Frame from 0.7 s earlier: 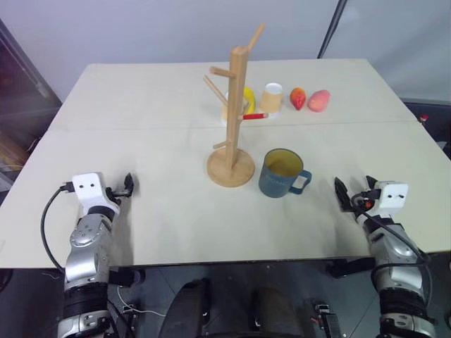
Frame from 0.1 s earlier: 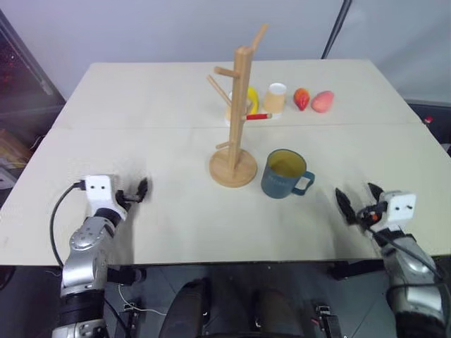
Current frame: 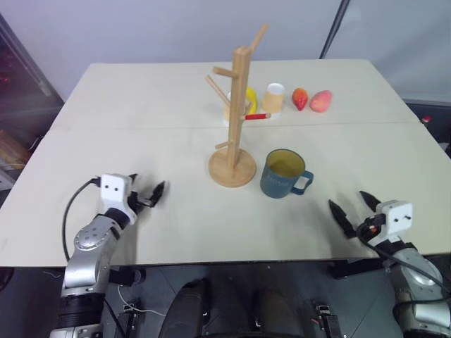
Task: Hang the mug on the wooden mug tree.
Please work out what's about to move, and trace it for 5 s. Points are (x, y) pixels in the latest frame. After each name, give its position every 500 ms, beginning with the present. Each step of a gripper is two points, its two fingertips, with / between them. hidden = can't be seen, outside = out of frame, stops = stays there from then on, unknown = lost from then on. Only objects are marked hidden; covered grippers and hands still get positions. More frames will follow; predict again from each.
blue mug with yellow interior: (284, 173) (284, 173) (284, 173) (285, 174) (281, 188) (268, 177) (260, 145) (252, 143) stops
left gripper: (138, 173)/(165, 181) (179, 181)/(201, 201) (212, 188)/(229, 217) (213, 186)/(231, 215) (213, 185)/(231, 214) (210, 173)/(229, 202) (207, 155)/(228, 185) (204, 148)/(226, 177) (193, 144)/(217, 169) (180, 142)/(206, 162) (165, 143)/(193, 157)
right gripper: (328, 199)/(359, 191) (311, 191)/(343, 183) (298, 184)/(328, 176) (300, 183)/(322, 178) (298, 180)/(302, 178) (288, 159)/(290, 154) (279, 124)/(280, 119) (267, 122)/(269, 117) (279, 123)/(288, 113) (297, 124)/(315, 107) (306, 130)/(326, 115)

